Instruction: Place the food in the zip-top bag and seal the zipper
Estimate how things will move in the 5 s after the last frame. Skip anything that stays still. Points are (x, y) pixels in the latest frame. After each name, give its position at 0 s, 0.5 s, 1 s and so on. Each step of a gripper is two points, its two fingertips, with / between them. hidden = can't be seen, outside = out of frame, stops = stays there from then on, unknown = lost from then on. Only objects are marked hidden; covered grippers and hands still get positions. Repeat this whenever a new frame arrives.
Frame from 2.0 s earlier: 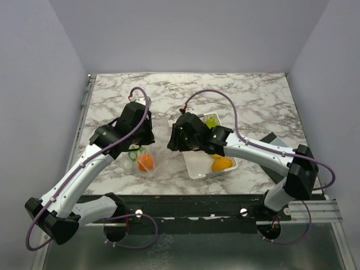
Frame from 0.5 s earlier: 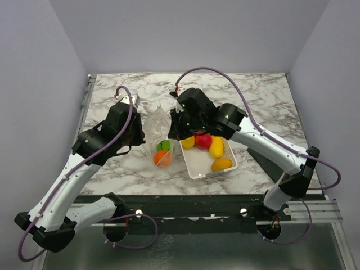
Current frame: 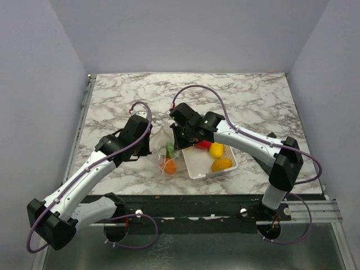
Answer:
clear zip-top bag: (165, 150) (149, 132) (150, 142) (151, 146) (150, 146) (150, 145) (145, 141) (146, 145) stops
orange fruit: (169, 166) (141, 150) (142, 160) (147, 164) (146, 163) (144, 161) (139, 157) (137, 160) stops
green striped fruit: (170, 151) (143, 134) (145, 145) (150, 149) (150, 148) (148, 147) (144, 143) (144, 148) stops
yellow lemon: (187, 140) (187, 140) (187, 140) (187, 140) (187, 140) (187, 140) (187, 140) (187, 140) (188, 141) (188, 140) (193, 132)
robot's left gripper: (148, 149)/(148, 149) (142, 122)/(142, 122) (143, 130)/(143, 130) (143, 138)/(143, 138) (143, 136)/(143, 136) (140, 132)/(140, 132) (133, 131)/(133, 131) (140, 136)/(140, 136) (143, 136)/(143, 136) stops
robot's right gripper: (176, 149)/(176, 149) (170, 129)/(170, 129) (171, 139)/(171, 139) (167, 143)/(172, 142) (175, 134)/(185, 131) (190, 129)/(202, 128) (186, 130)/(200, 130) (184, 136)/(198, 136) (185, 138)/(195, 138) (190, 138)/(191, 138) (194, 131)/(198, 131)

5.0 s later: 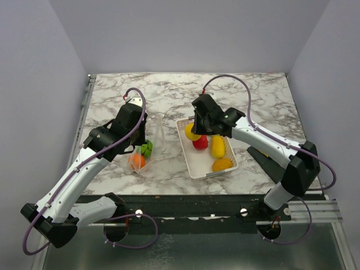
yellow lemon: (193, 132) (186, 126) (170, 133) (156, 140) (156, 135) (158, 131) (155, 144) (152, 149) stops
robot's right gripper: (195, 131)/(198, 131) (189, 126)/(193, 126) (176, 134)/(179, 133) (160, 140)/(163, 138) (158, 136)/(162, 134) (162, 129)/(166, 128) (154, 127)/(169, 127) (159, 123)/(175, 122) (177, 121)/(195, 120) (193, 133)/(214, 132) (195, 138)/(215, 137)

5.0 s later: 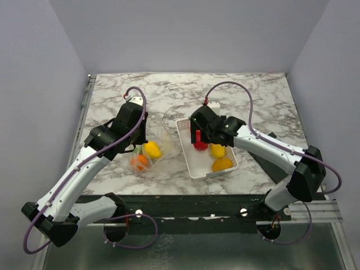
red apple: (200, 143) (200, 143) (200, 143) (201, 141) (202, 138) (198, 131) (186, 127) (173, 133) (162, 140) (158, 140) (161, 136)
robot's right gripper: (195, 137)/(215, 136) (192, 141)/(211, 139) (191, 140)/(210, 139) (196, 140)/(208, 139) (198, 137)/(211, 137) (195, 130)/(208, 130) (184, 125)/(194, 123) (173, 133)/(182, 129) (158, 140)/(167, 135) (154, 139)/(165, 135) (157, 135)/(169, 133)

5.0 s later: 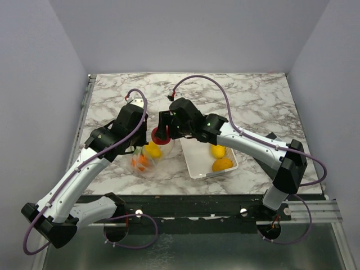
clear zip-top bag: (151, 147) (152, 149) (152, 149) (151, 149) (151, 150) (151, 150) (151, 149) (158, 139) (165, 141) (164, 147) (165, 151)
orange fruit: (140, 163) (140, 164) (138, 164) (137, 164) (136, 164) (136, 164) (138, 163) (162, 156) (174, 161) stops
green striped fruit: (141, 150) (140, 150) (140, 150) (140, 150) (139, 150) (139, 150) (140, 149) (155, 141) (166, 144) stops
yellow lemon: (152, 150) (150, 151) (151, 152) (151, 153) (151, 154) (151, 154) (152, 151) (164, 143) (172, 145) stops
red apple: (161, 136) (156, 154) (153, 158) (150, 159) (148, 160) (148, 160) (148, 159) (159, 154) (165, 158) (163, 163) (161, 161)
robot's left gripper: (145, 136)/(145, 136) (146, 137)/(146, 137) (146, 137)/(146, 137) (146, 137)/(146, 137) (146, 137)/(146, 137) (146, 137)/(146, 137) (146, 137)/(146, 137) (143, 133)/(143, 133) (142, 141)/(142, 141) (143, 145)/(143, 145) (149, 147)/(149, 147)
robot's right gripper: (157, 134)/(169, 132) (155, 134)/(171, 131) (156, 133)/(172, 130) (169, 141)/(183, 140) (172, 149)/(183, 149) (171, 152)/(178, 152) (170, 147)/(170, 147) (169, 134)/(169, 134) (169, 134)/(169, 134) (168, 142)/(168, 142) (176, 150)/(176, 150)

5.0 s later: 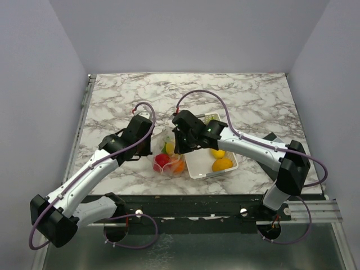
clear zip-top bag: (166, 153) (151, 128) (161, 142) (163, 144) (160, 138) (165, 142) (167, 137) (160, 137) (154, 140) (153, 147) (154, 147)
orange fruit: (177, 165) (142, 144) (156, 160) (160, 163) (160, 160) (165, 163) (173, 159) (159, 159) (147, 162) (144, 168) (144, 168)
green striped fruit: (168, 148) (145, 118) (159, 135) (163, 137) (161, 130) (166, 135) (169, 129) (159, 128) (152, 132) (151, 140) (152, 140)
yellow lemon: (172, 148) (150, 133) (166, 149) (171, 151) (165, 143) (170, 149) (174, 143) (162, 143) (154, 146) (153, 154) (154, 154)
red apple: (162, 163) (143, 143) (160, 151) (165, 152) (163, 152) (173, 152) (172, 150) (163, 149) (157, 151) (156, 159) (156, 159)
robot's left gripper: (149, 149)/(149, 149) (143, 119)/(143, 119) (147, 138)/(147, 138) (150, 135)/(150, 135) (148, 133)/(148, 133) (152, 134)/(152, 134) (152, 132)/(152, 132) (153, 136)/(153, 136) (148, 129)/(148, 129) (148, 135)/(148, 135) (148, 135)/(148, 135)
robot's right gripper: (176, 151)/(176, 151) (171, 127)/(171, 127) (173, 143)/(173, 143) (172, 140)/(172, 140) (172, 135)/(172, 135) (171, 137)/(171, 137) (171, 127)/(171, 127) (171, 142)/(171, 142) (173, 135)/(173, 135) (172, 143)/(180, 142) (177, 127)/(190, 125)

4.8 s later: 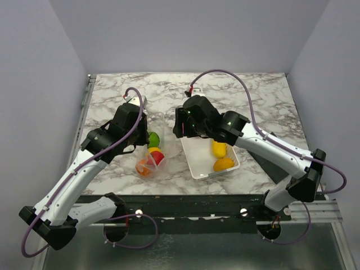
small red tomato: hidden (197, 130) (197, 130) (198, 129) (198, 129) (198, 125) (197, 120) (188, 120) (172, 126) (160, 134) (155, 141)
robot's right gripper: (174, 130)/(186, 129) (189, 120)/(204, 119) (190, 122)/(208, 121) (190, 124)/(206, 122) (190, 130)/(206, 127) (194, 130)/(202, 128) (195, 124)/(204, 123) (190, 119)/(199, 117) (174, 132)/(181, 127) (156, 142)/(164, 136) (154, 146)/(162, 140)

